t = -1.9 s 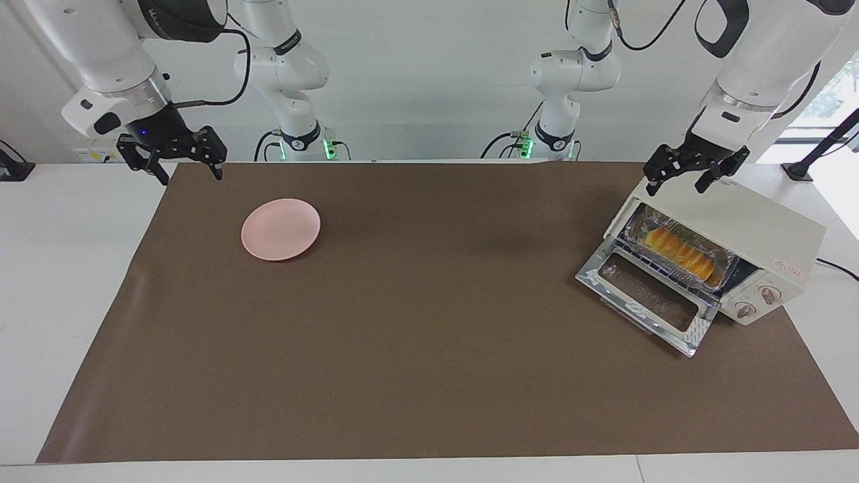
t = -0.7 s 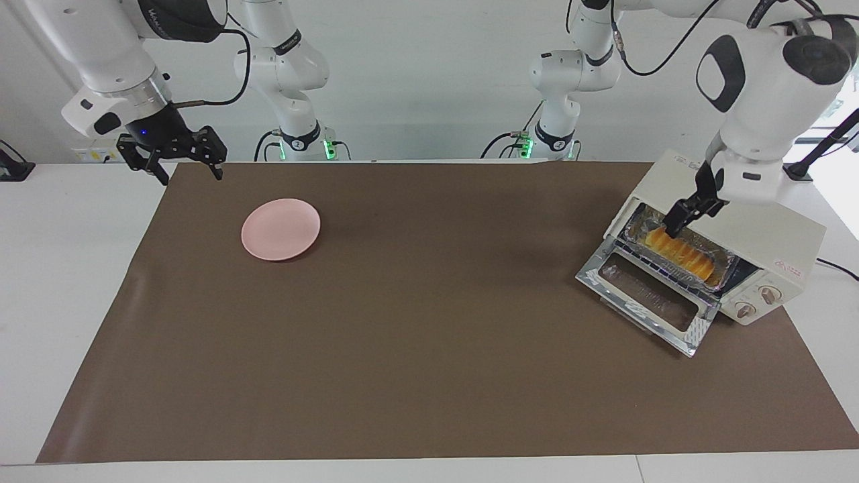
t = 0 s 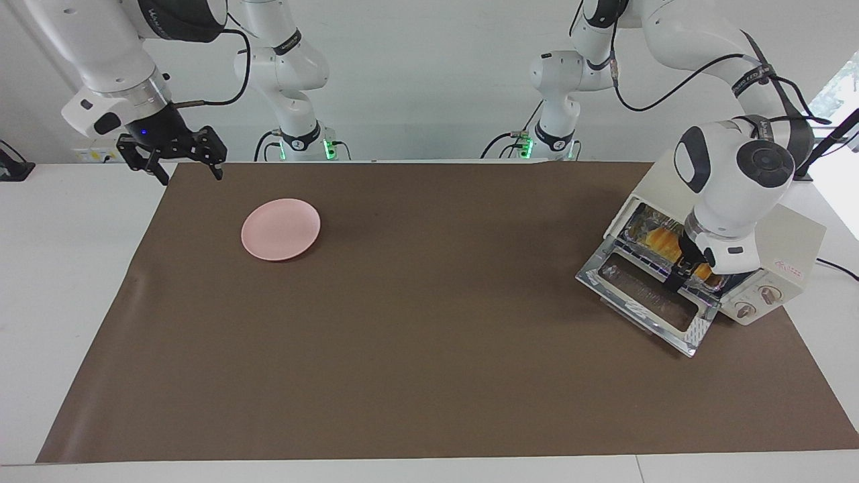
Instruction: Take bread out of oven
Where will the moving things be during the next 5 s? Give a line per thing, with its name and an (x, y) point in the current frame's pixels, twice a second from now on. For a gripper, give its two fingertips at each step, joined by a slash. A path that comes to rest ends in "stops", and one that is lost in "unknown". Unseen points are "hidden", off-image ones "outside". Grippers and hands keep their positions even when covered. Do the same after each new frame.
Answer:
foil tray: (676, 250) (676, 250) (673, 254) (669, 265) (550, 275) (482, 272) (462, 287) stops
yellow ridged bread: (679, 254) (679, 254) (677, 258) (669, 271) (543, 281) (475, 280) (459, 297) stops
robot's left gripper: (672, 289)/(692, 260) (665, 287)/(682, 259) (661, 284)/(671, 267) (659, 284)/(659, 284) (505, 277)/(506, 277) (446, 282)/(446, 282) (437, 299)/(457, 298) (564, 277)/(602, 263) (619, 195)/(660, 186) (616, 160)/(657, 153) (634, 161)/(675, 155)
robot's right gripper: (168, 181)/(218, 176) (168, 181)/(218, 176) (168, 181)/(218, 176) (168, 181)/(218, 176) (168, 181)/(218, 176) (168, 181)/(218, 176) (172, 176)/(221, 171) (187, 177)/(236, 170) (266, 192)/(313, 189) (362, 238)/(403, 238) (407, 278)/(446, 281)

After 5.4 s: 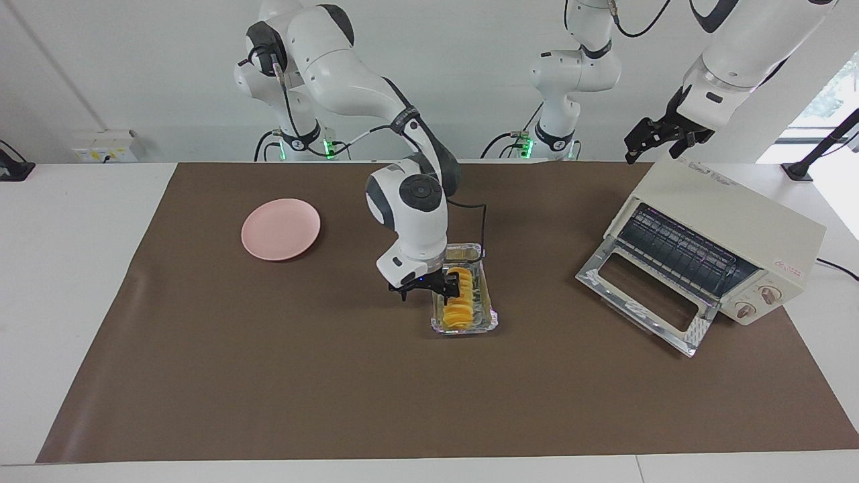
foil tray: (460, 288) (460, 289) (458, 291) (438, 291) (408, 295) (352, 311) (326, 322) (280, 343) (271, 345) (276, 349) (278, 349)
yellow ridged bread: (458, 298) (457, 298) (451, 298) (433, 299) (406, 305) (351, 321) (326, 331) (282, 352) (273, 353) (279, 357) (281, 357)
robot's right gripper: (405, 299)/(443, 303) (416, 305)/(447, 308) (431, 309)/(431, 309) (422, 309)/(423, 309) (376, 312)/(377, 312) (296, 340)/(296, 340) (263, 358)/(264, 358) (245, 362)/(246, 362) (239, 363)/(240, 363) (247, 368)/(248, 368) (241, 366)/(260, 365)

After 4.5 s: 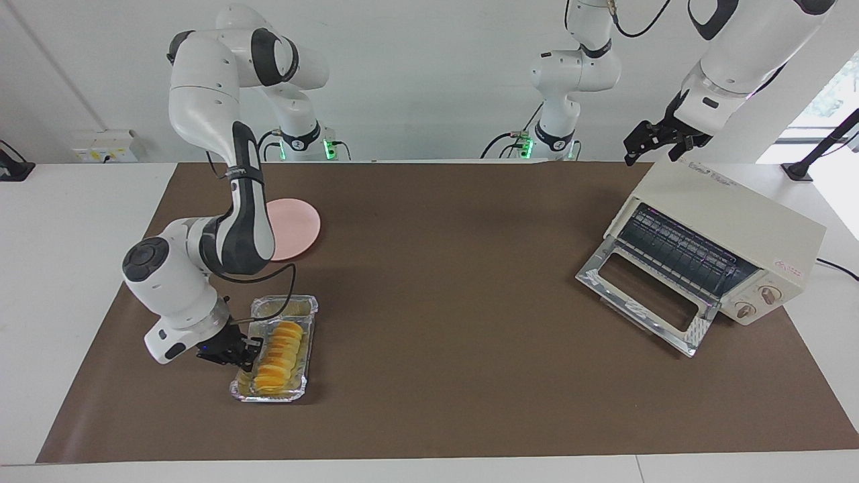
yellow ridged bread: (279, 357) (281, 357) (282, 356) (283, 356) (283, 356) (283, 356) (281, 354) (274, 329) (261, 286) (252, 236) (267, 223)
robot's right gripper: (247, 368)/(248, 368) (240, 366)/(261, 364) (241, 350)/(282, 345) (261, 353)/(303, 349) (264, 357)/(304, 354) (273, 360)/(294, 358) (276, 359)/(280, 359) (273, 341)/(278, 341) (254, 280)/(259, 280) (246, 228)/(251, 228) (269, 222)/(273, 221)

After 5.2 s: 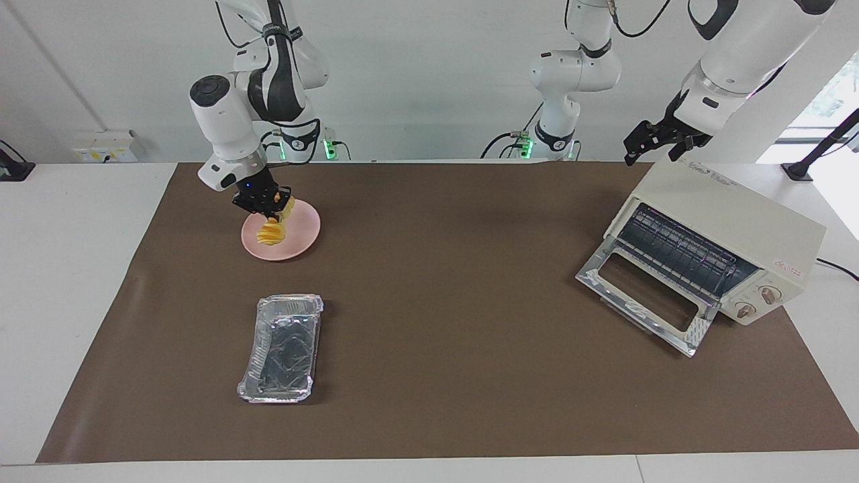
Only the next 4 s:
yellow ridged bread: (275, 221) (280, 228) (287, 235) stops
robot's right gripper: (273, 223)/(277, 223) (282, 231)/(286, 231) (283, 235)/(290, 234) (268, 233)/(300, 229) (249, 219)/(288, 215) (204, 198)/(249, 191) (180, 175)/(228, 168) (166, 172)/(217, 166) (166, 173)/(217, 168)

